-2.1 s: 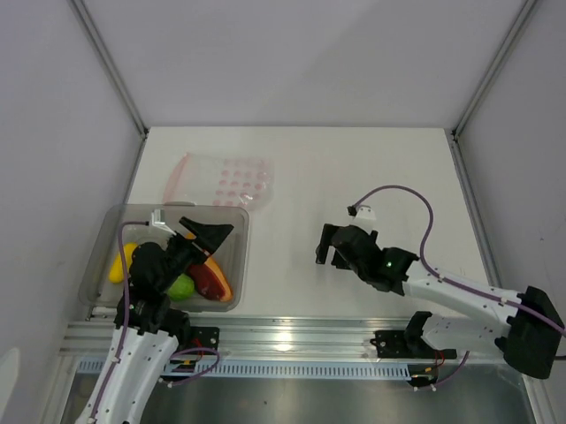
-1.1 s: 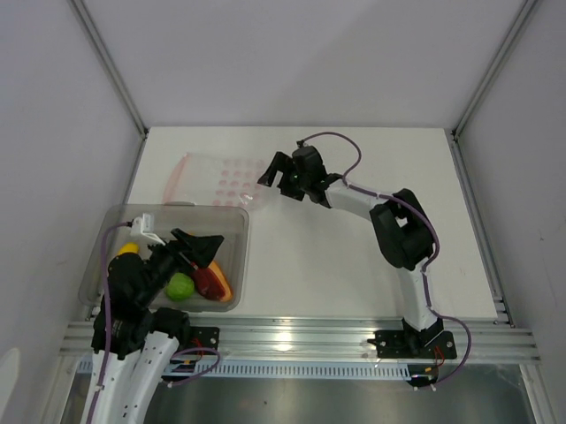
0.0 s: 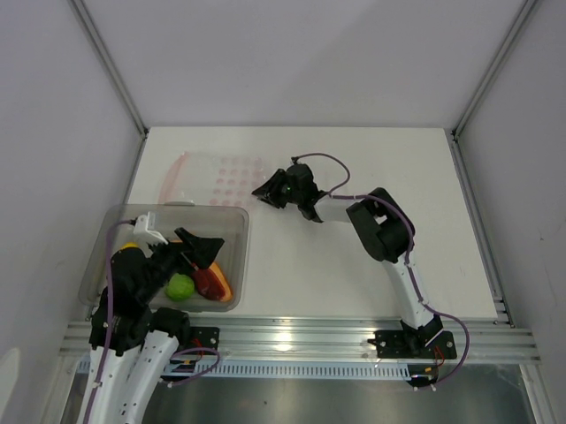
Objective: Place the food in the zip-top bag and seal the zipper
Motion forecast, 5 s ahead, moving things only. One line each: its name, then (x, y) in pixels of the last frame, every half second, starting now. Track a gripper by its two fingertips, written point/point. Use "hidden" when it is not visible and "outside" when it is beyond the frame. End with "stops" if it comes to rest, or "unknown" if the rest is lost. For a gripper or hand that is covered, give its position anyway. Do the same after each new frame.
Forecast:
clear zip-top bag with pink dots: (216, 181) (253, 179) (296, 177) (320, 199) (335, 219) (330, 236) (314, 250) (317, 254) stops
robot's left gripper: (199, 243)/(221, 238) (193, 243)/(217, 240) (197, 244)/(218, 240) (228, 242)/(241, 238) (231, 245)/(241, 243) (230, 245)/(242, 244) (230, 246)/(242, 245) (230, 246)/(242, 245) (224, 247)/(237, 247) stops
robot's right gripper: (254, 193)/(259, 197) (268, 186)/(268, 186) (317, 166)/(317, 166) (352, 196)/(352, 196) (346, 216)/(346, 216) (349, 239)/(349, 239) (355, 242)/(358, 244) (345, 230)/(369, 231) (283, 267)/(306, 254) (267, 274)/(290, 258) (271, 280)/(285, 270)

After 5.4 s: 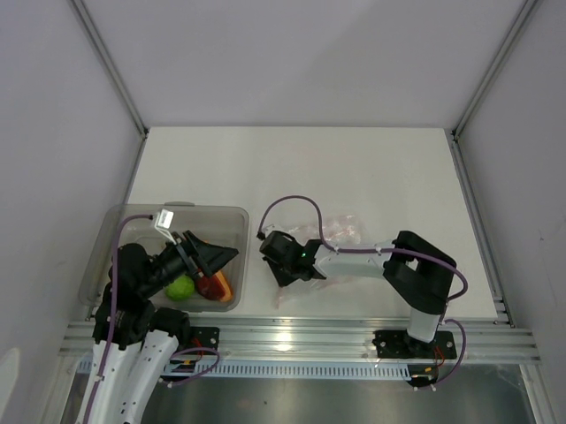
clear zip-top bag with pink dots: (317, 254) (303, 250) (287, 246) (273, 257) (269, 261) (268, 261) (267, 262) (261, 265) (258, 268) (282, 275) (279, 274)
robot's left gripper: (223, 249)/(237, 249) (229, 251)/(240, 251) (239, 250)/(245, 251) (245, 247)/(250, 248) (246, 247)/(250, 248) (246, 249)/(250, 250) (247, 247)/(250, 248) (249, 245)/(250, 246) (250, 248)/(251, 248) (251, 250)/(251, 250) (243, 245)/(243, 245)
robot's right gripper: (279, 279)/(280, 279) (295, 253)/(295, 253) (288, 258)/(288, 258) (280, 277)/(280, 277) (276, 276)/(276, 276) (276, 274)/(276, 274) (273, 275)/(273, 275) (268, 283)/(268, 283) (256, 284)/(257, 283) (258, 289)/(261, 283) (242, 276)/(254, 266)

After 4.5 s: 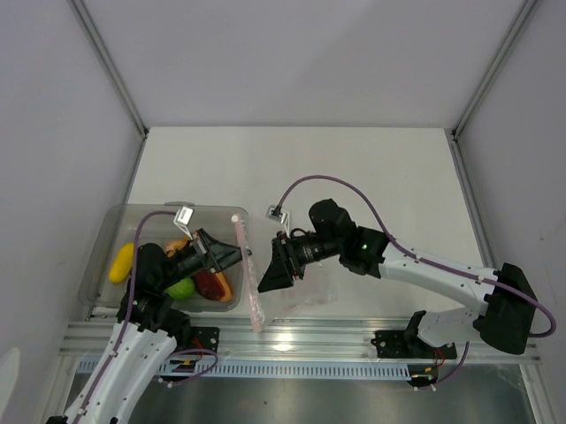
clear zip-top bag with pink dots: (283, 276) (279, 274) (274, 272) (253, 248) (254, 243) (261, 245) (266, 246) (267, 246) (291, 239) (318, 231) (336, 226)
robot's left gripper: (251, 250)/(251, 250) (243, 245)/(243, 245) (237, 248)/(237, 248) (235, 250)/(235, 250) (235, 253)/(235, 253) (237, 254)/(237, 254) (237, 257)/(237, 257) (246, 256)/(246, 256) (276, 251)/(276, 251) (284, 242)/(284, 242) (275, 243)/(288, 241)
robot's right gripper: (258, 289)/(261, 283) (242, 276)/(254, 266) (229, 267)/(248, 255) (241, 263)/(260, 251) (240, 261)/(257, 247) (253, 256)/(257, 252) (250, 261)/(273, 237) (270, 243)/(270, 243) (320, 217)/(320, 217) (337, 219)/(337, 219) (336, 222)/(336, 222)

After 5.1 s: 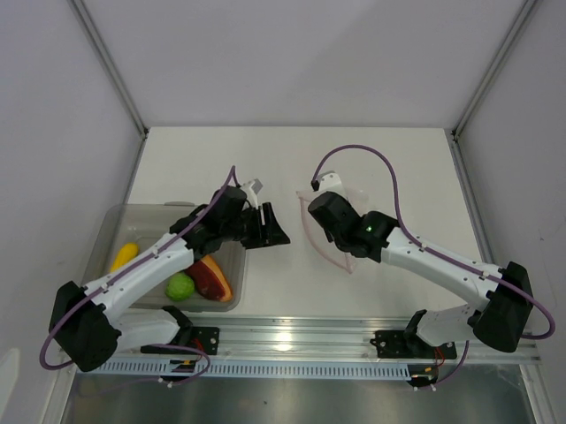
red and orange toy meat slice: (206, 269) (206, 269) (206, 269) (206, 270) (207, 270) (207, 269) (208, 265) (212, 252) (227, 246) (261, 257) (276, 267)
robot's left gripper: (274, 243)/(289, 240) (229, 248)/(255, 236) (202, 281)/(224, 257) (201, 293)/(220, 268) (206, 299)/(223, 274) (209, 296)/(224, 275) (206, 289)/(220, 267) (213, 278)/(226, 257) (222, 278)/(238, 265) (239, 282)/(259, 284) (246, 284)/(269, 293)
robot's right gripper: (336, 222)/(336, 222) (333, 221)/(333, 221) (332, 228)/(332, 228) (330, 229)/(330, 229) (331, 231)/(331, 231) (331, 231)/(331, 231) (331, 231)/(331, 231) (331, 231)/(331, 231) (326, 225)/(326, 225) (328, 224)/(328, 224) (326, 233)/(326, 233)

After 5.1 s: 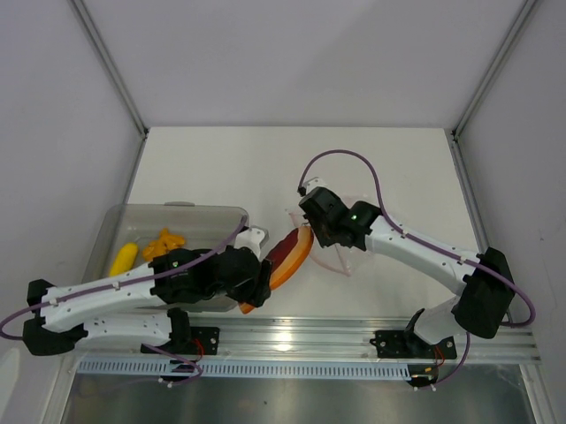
clear zip-top bag with pink dots: (332, 232) (328, 238) (325, 243) (322, 246) (316, 250) (311, 251) (310, 254) (312, 253) (313, 251) stops
red and orange toy meat slice: (278, 268) (283, 270) (283, 271) (287, 273) (294, 273) (296, 273) (298, 279) (299, 277) (298, 277) (301, 278) (304, 274)
robot's left gripper: (247, 283)/(269, 293) (253, 284)/(275, 295) (252, 284)/(273, 297) (263, 279)/(284, 293) (267, 274)/(288, 287) (263, 262)/(291, 275) (252, 257)/(283, 268) (258, 280)/(283, 286) (263, 288)/(284, 288) (282, 289)/(288, 289) (290, 280)/(290, 280)
robot's right gripper: (325, 234)/(325, 234) (320, 239)/(320, 239) (320, 242)/(320, 242) (318, 247)/(318, 247) (309, 249)/(309, 249) (302, 247)/(302, 247) (303, 251)/(303, 251) (305, 248)/(305, 248) (303, 247)/(303, 247) stops

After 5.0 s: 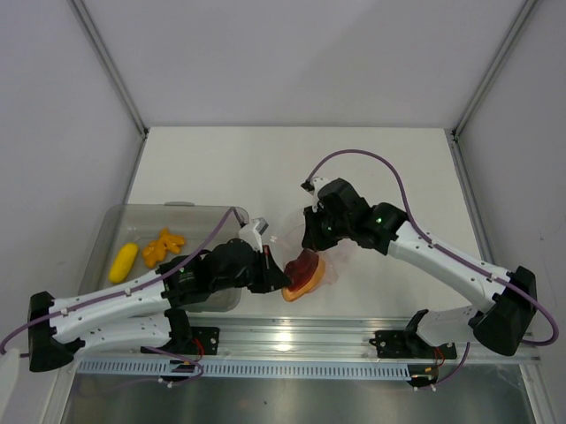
clear zip-top bag with pink dots: (312, 248) (312, 249) (316, 250) (308, 242) (301, 234) (299, 232) (297, 230) (296, 232) (295, 234) (290, 236) (284, 240)
red and orange toy meat slice: (304, 275) (300, 262) (315, 261) (307, 257) (299, 254) (294, 251) (288, 249) (288, 247) (288, 246) (282, 250) (276, 256)
robot's left gripper: (290, 281)/(290, 281) (290, 263)/(290, 263) (312, 261)/(312, 261) (319, 266)/(320, 266) (293, 256)/(316, 257) (274, 250)/(296, 256) (289, 248)/(311, 257) (301, 224)/(324, 228) (301, 224)/(321, 221) (286, 234)/(304, 214) (283, 251)/(298, 226)
robot's right gripper: (303, 244)/(303, 244) (299, 244)/(299, 244) (298, 243)/(298, 243) (299, 241)/(299, 241) (305, 241)/(305, 241) (295, 235)/(295, 235) (310, 231)/(310, 231) (311, 235)/(311, 235) (307, 237)/(307, 237) (304, 242)/(304, 242) (301, 247)/(301, 247)

